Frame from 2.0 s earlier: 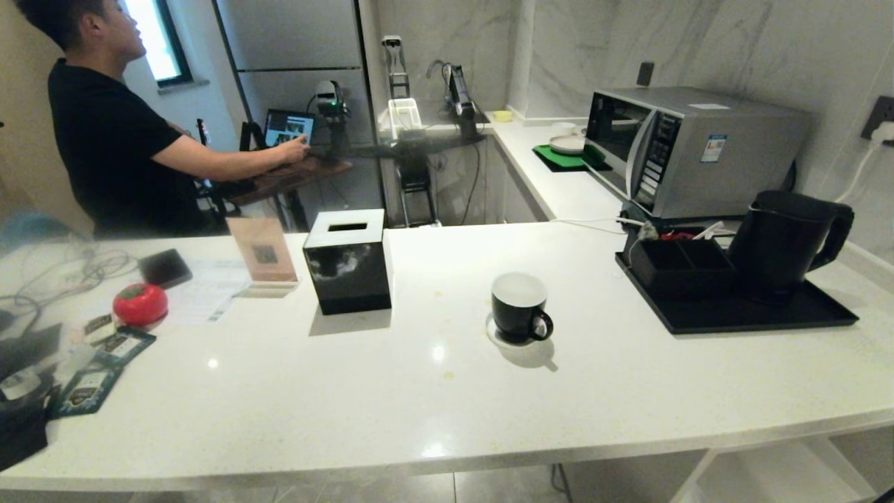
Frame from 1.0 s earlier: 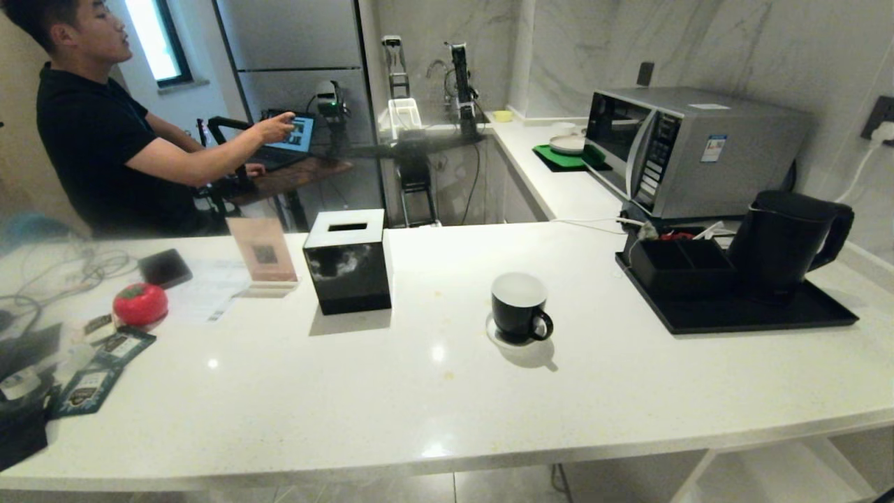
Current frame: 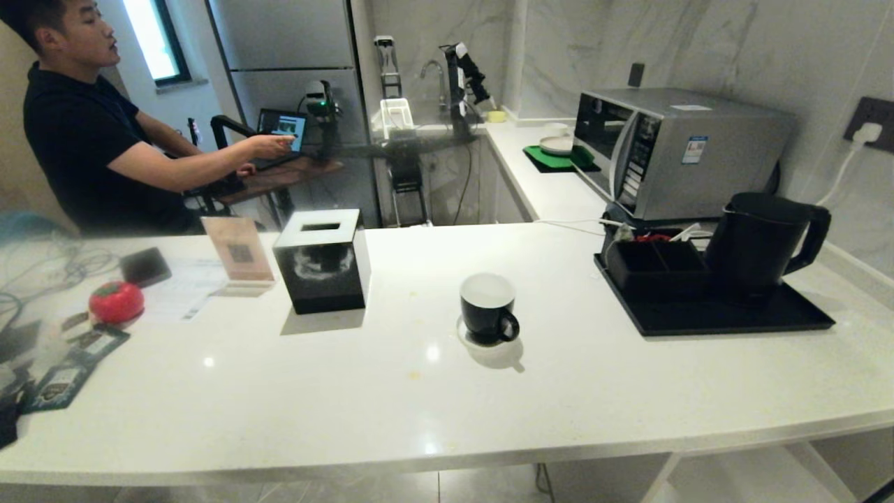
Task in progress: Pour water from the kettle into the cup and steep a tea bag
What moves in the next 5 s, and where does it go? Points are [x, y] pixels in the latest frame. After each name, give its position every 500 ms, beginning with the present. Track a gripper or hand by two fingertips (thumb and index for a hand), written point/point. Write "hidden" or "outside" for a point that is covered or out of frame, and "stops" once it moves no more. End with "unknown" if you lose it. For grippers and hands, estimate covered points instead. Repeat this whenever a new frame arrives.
black electric kettle: [763, 245] [712, 244] [678, 243] [669, 243] stops
hand on the right: [291, 138]/[291, 145] [268, 139]/[269, 145] [253, 137]/[252, 144] [251, 136]/[248, 144] [250, 136]/[247, 144] [244, 128]/[246, 138] [240, 123]/[245, 134] [239, 120]/[245, 131] [240, 122]/[247, 131] [244, 127]/[251, 135] [246, 131]/[251, 139]
hand on the left: [247, 170]/[256, 169] [225, 171]/[235, 170] [211, 170]/[221, 169] [208, 169]/[218, 168] stops
robot's right gripper: outside outside outside outside outside outside outside outside outside [831, 342]/[833, 342] [754, 269]/[755, 269]

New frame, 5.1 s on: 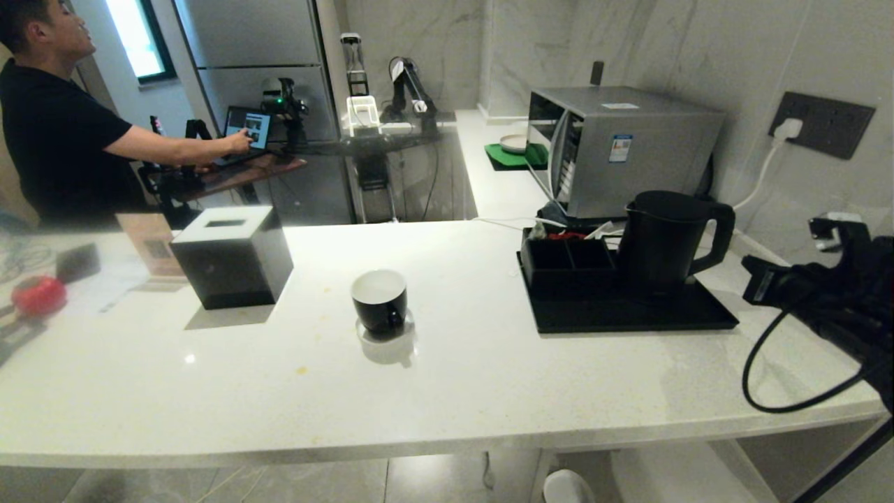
hand on the right: [246, 131]/[251, 140] [241, 127]/[247, 135] [236, 122]/[243, 131] [231, 116]/[238, 126] [216, 97]/[223, 107] [214, 84]/[222, 94] [217, 78]/[227, 88] [217, 78]/[228, 87] [218, 78]/[229, 87] [229, 94]/[238, 104] [244, 119]/[260, 129]
robot's right gripper: [745, 261]/[749, 262] [709, 260]/[748, 263] [712, 255]/[767, 262] [713, 246]/[773, 254] [708, 238]/[769, 246] [703, 229]/[763, 237] [701, 221]/[760, 230] [700, 213]/[759, 222] [709, 214]/[749, 219] [719, 214]/[736, 216] [714, 212]/[731, 215]

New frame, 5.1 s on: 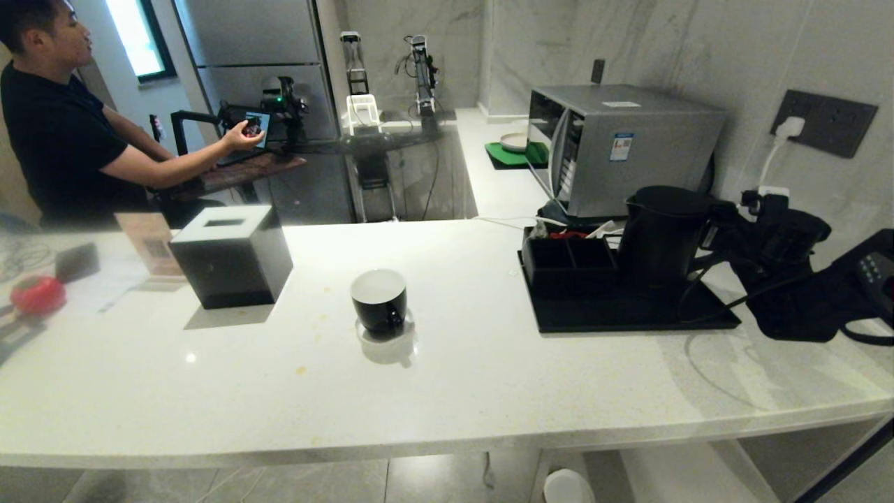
black electric kettle: [669, 239] [668, 240] [671, 243] [676, 247] [680, 250] [701, 256] [711, 261] [709, 265] [691, 260] stops
hand on the right: [246, 123]/[264, 133] [247, 112]/[265, 126] [247, 106]/[265, 119] [246, 101]/[265, 113] [246, 96]/[264, 106] [248, 96]/[266, 106] [249, 97]/[267, 108] [251, 98]/[269, 109] [253, 100]/[271, 111] [252, 102]/[269, 114] [241, 103]/[258, 115]
robot's right gripper: [714, 212]/[731, 214] [717, 212]/[734, 215] [721, 215]/[738, 218] [728, 213]/[746, 217] [739, 220]/[757, 224] [758, 227]/[778, 232] [771, 229]/[792, 234] [774, 228]/[795, 231] [751, 218]/[772, 221] stops

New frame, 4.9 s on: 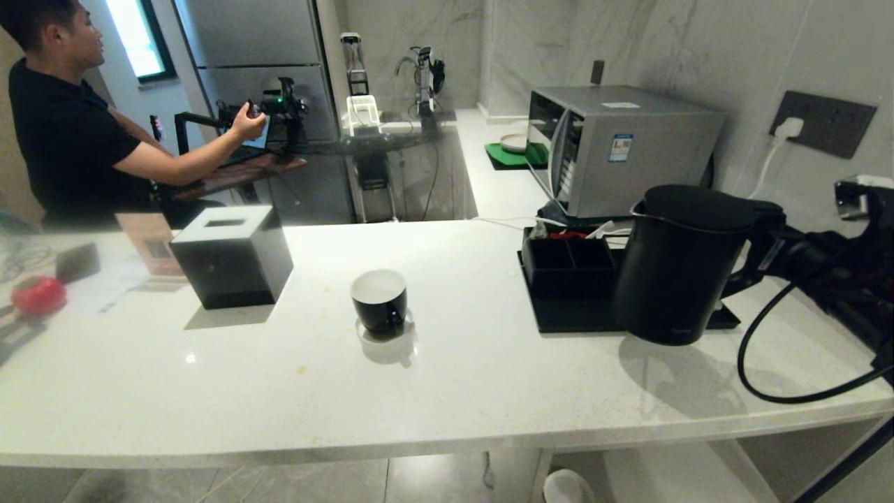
black electric kettle: [686, 261] [686, 262] [687, 262] [689, 261] [685, 265] [682, 264] [687, 265] [685, 264] [662, 269] [653, 278] [647, 271]
hand on the right: [247, 105]/[265, 117] [222, 97]/[239, 108] [207, 100]/[223, 110] [197, 108]/[212, 118] [195, 110]/[210, 119] [212, 123]/[228, 130] [221, 136]/[238, 141] [223, 142]/[247, 145] [181, 205]/[186, 219] [160, 213]/[165, 232] [156, 209]/[160, 228]
hand on the left: outside [204, 168]/[217, 166] [204, 169]/[217, 167] [204, 170]/[218, 167] [218, 172]/[232, 169] [239, 172]/[253, 168] [244, 173]/[256, 170] [243, 173]/[256, 170] [242, 173]/[256, 169] [234, 173]/[247, 171] [190, 182]/[201, 180]
robot's right gripper: [747, 219]/[767, 222] [748, 220]/[769, 223] [749, 220]/[769, 223] [748, 222]/[768, 225] [748, 222]/[768, 225] [748, 222]/[768, 225] [749, 222]/[769, 224] [745, 219]/[765, 222] [723, 219]/[744, 220] [709, 226]/[729, 225] [701, 215]/[722, 214]

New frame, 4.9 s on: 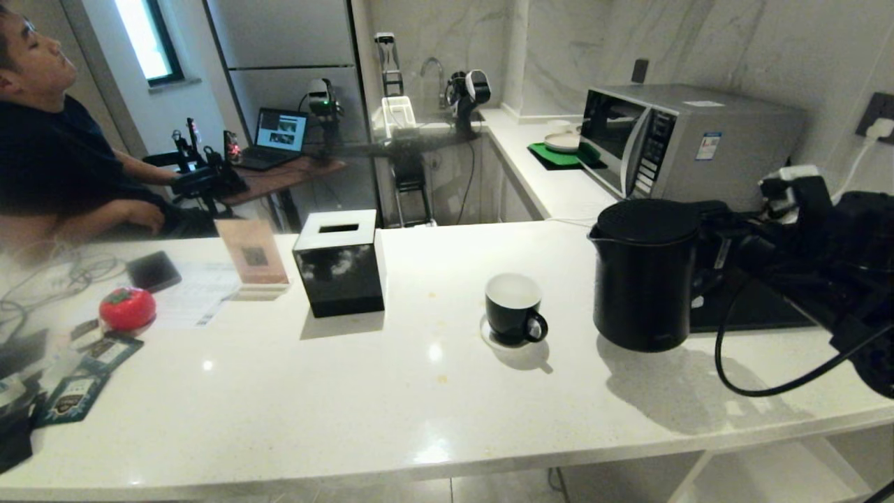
black electric kettle: [648, 271] [642, 270] [632, 268] [622, 266] [617, 264] [616, 261] [614, 260] [610, 262] [605, 263] stops
hand on the right: [156, 210]/[161, 228] [155, 208]/[159, 226] [178, 181]/[187, 195] [202, 152]/[217, 162] [217, 138]/[234, 145] [224, 138]/[240, 142] [227, 138]/[244, 139] [227, 137]/[244, 139] [224, 133]/[241, 136] [230, 119]/[248, 122] [250, 119]/[269, 126]
robot's right gripper: [703, 217]/[723, 215] [692, 215]/[711, 212] [683, 221]/[702, 217] [668, 213]/[687, 207] [655, 205]/[674, 198] [651, 198]/[669, 190] [642, 198]/[660, 188] [632, 200]/[649, 190] [628, 199]/[645, 188] [624, 199]/[640, 186] [622, 194]/[637, 181]

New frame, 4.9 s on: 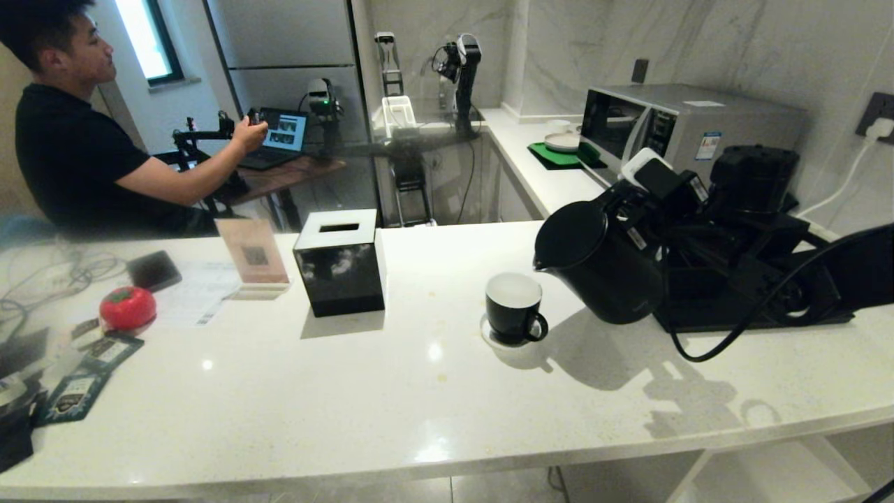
hand on the right: [249, 119]/[267, 126] [262, 119]/[281, 128] [269, 118]/[287, 126] [270, 114]/[288, 123] [272, 113]/[289, 120] [273, 112]/[290, 118] [275, 112]/[292, 117] [278, 112]/[295, 117] [281, 112]/[297, 117] stops
robot's right gripper: [622, 194]/[637, 181] [620, 186]/[635, 172] [613, 185]/[626, 171] [610, 187]/[623, 173] [610, 187]/[624, 172] [611, 186]/[624, 171] [611, 186]/[624, 172] [609, 187]/[622, 173] stops

